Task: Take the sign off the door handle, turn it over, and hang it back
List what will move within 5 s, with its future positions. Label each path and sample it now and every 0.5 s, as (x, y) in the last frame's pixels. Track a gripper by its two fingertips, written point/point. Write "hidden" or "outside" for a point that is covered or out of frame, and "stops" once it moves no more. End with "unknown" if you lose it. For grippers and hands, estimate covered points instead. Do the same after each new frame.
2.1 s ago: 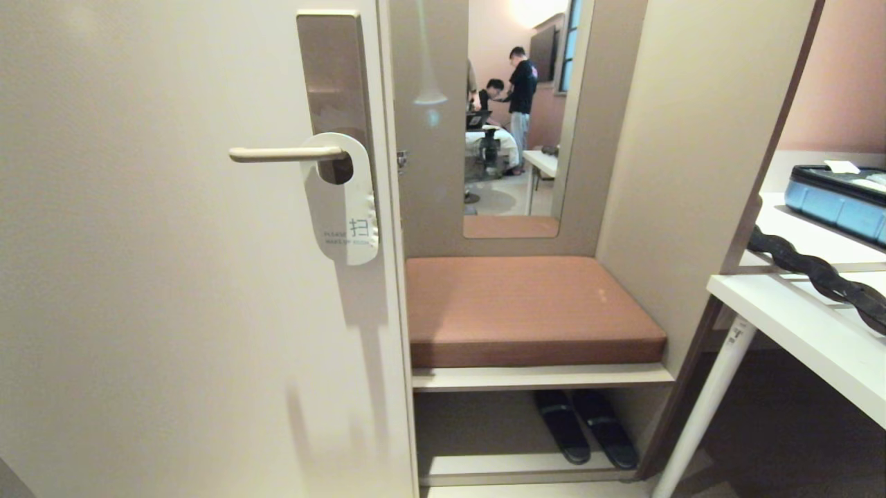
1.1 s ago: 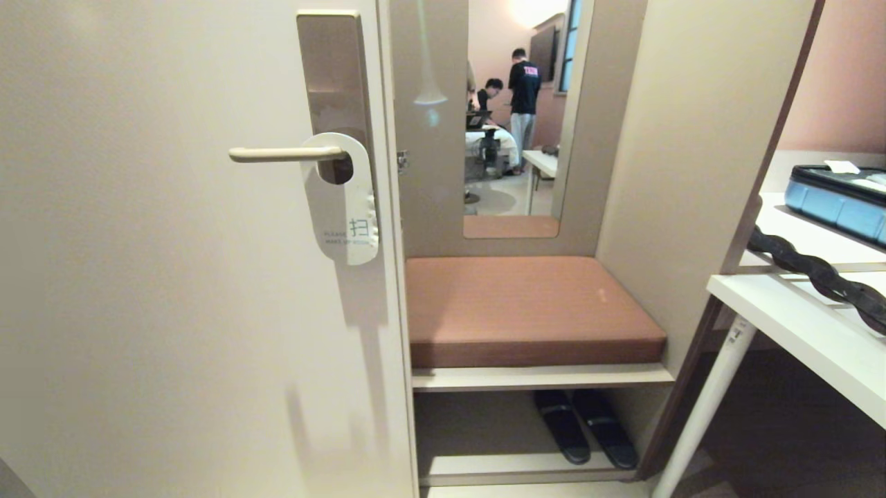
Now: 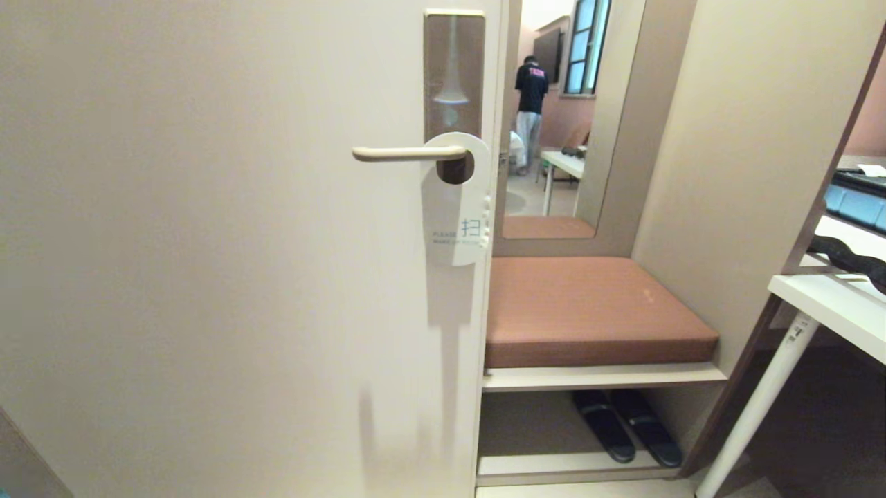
robot's right gripper: outside outside outside outside outside (812, 168)/(814, 168) (620, 180)/(621, 180) (533, 204)/(533, 204) (504, 224)/(504, 224) (507, 207)/(507, 206) (510, 218)/(510, 217)

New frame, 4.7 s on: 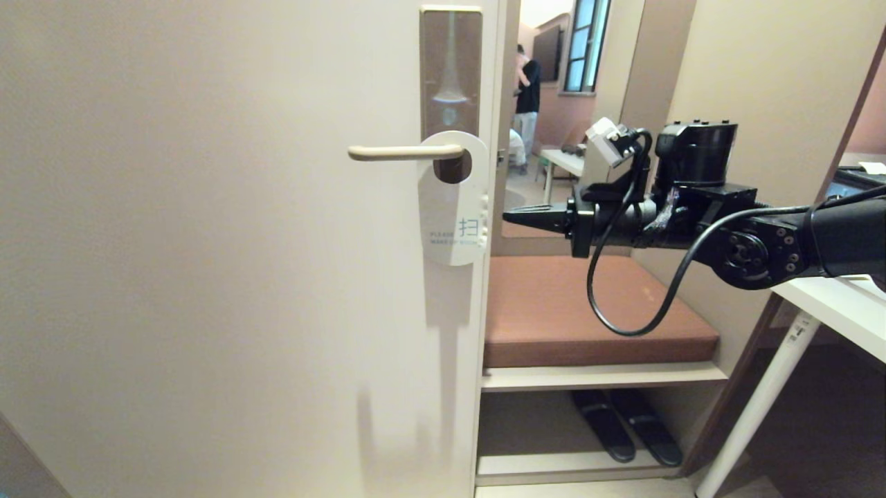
robot's right gripper: (507, 208)/(507, 208) (510, 219)/(511, 219) (502, 231)/(509, 216) (486, 249)/(497, 219) (470, 253)/(482, 217) (459, 256)/(473, 217) (447, 255)/(461, 214) (440, 253)/(454, 212) (438, 241)/(454, 204) stops

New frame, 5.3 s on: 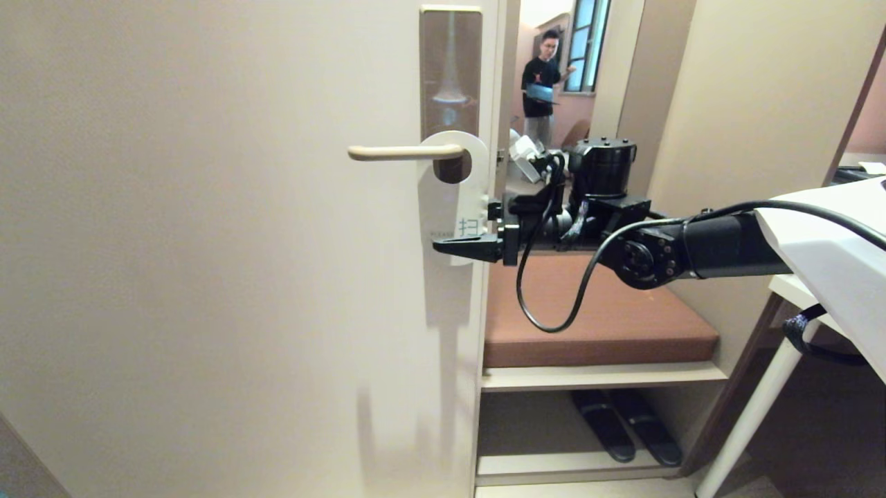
white door hanger sign: (454, 199) (454, 199) (454, 199) (453, 200) (449, 201) (445, 202) (441, 202) (439, 198) (436, 195) (429, 193) (418, 193)
robot's right gripper: (435, 238)/(448, 203) (432, 244)/(443, 208) (428, 242)/(439, 206) (430, 233)/(436, 212) (433, 222)/(434, 221) (433, 222)/(433, 221) (420, 223)/(421, 222) (422, 221)/(423, 220) (420, 210)/(421, 209) (419, 213)/(420, 212) (411, 217)/(413, 216)

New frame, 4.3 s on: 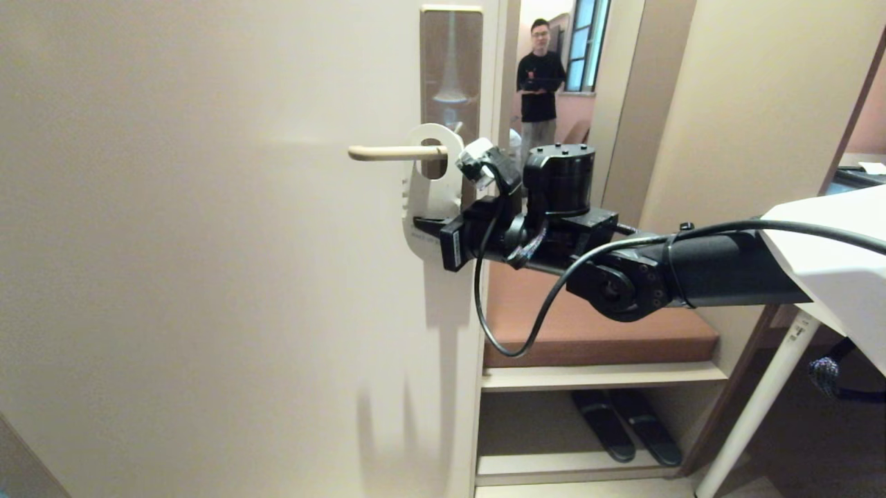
white door hanger sign: (435, 194) (423, 193) (412, 193) (401, 193) (396, 196) stops
robot's right gripper: (417, 212)/(419, 212) (415, 215)/(417, 214) (403, 211)/(405, 210) (393, 208)/(395, 207) (400, 209)/(401, 208) (398, 211)/(400, 210) (397, 213)/(399, 213) (386, 218)/(388, 218) (378, 212)/(380, 212) (388, 221)/(390, 220) (391, 219)/(393, 219)

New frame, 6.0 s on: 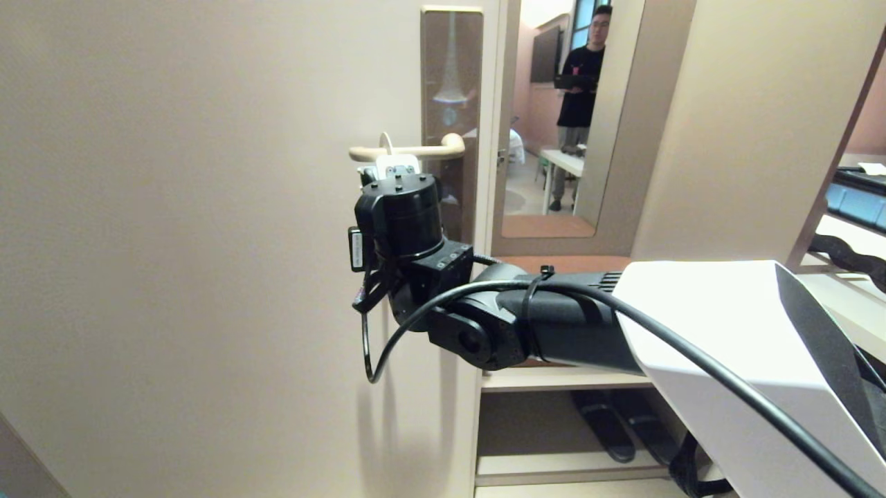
white door hanger sign: (390, 198) (382, 199) (375, 198) (373, 196) (367, 196) (369, 187) (363, 181) (346, 189) (334, 194) (349, 185) (459, 180)
robot's right gripper: (386, 214)/(388, 214) (376, 213)/(378, 213) (363, 211)/(366, 211) (355, 210)/(357, 210) (340, 213)/(342, 212) (360, 197)/(362, 196) (367, 191)/(369, 190) (341, 203)/(343, 202) (328, 209)/(330, 209) (339, 214)/(341, 213) (399, 203)/(401, 202)

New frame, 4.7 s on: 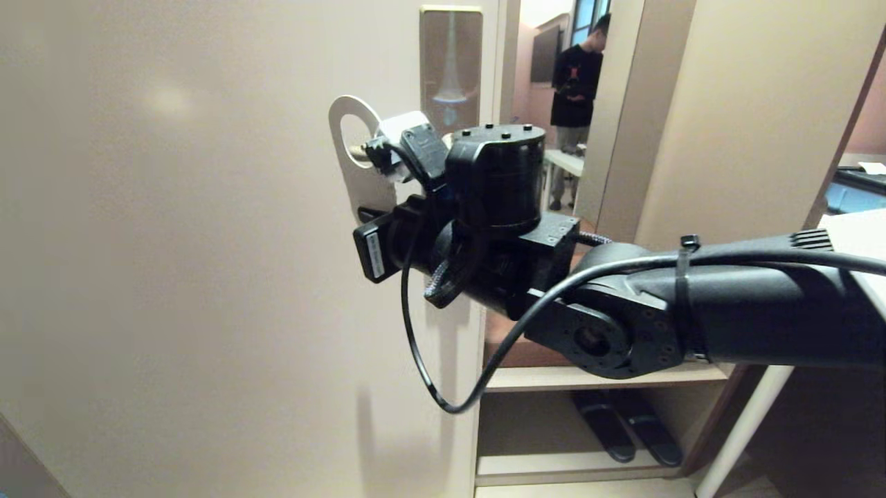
white door hanger sign: (364, 177) (543, 182) (721, 187) (867, 218) (883, 354) hidden hidden hidden hidden hidden hidden
robot's right gripper: (360, 203)/(362, 202) (444, 203)/(446, 202) (650, 170)/(652, 170) (861, 232)/(864, 232) (865, 360)/(868, 359) (871, 467)/(873, 466) outside outside stops

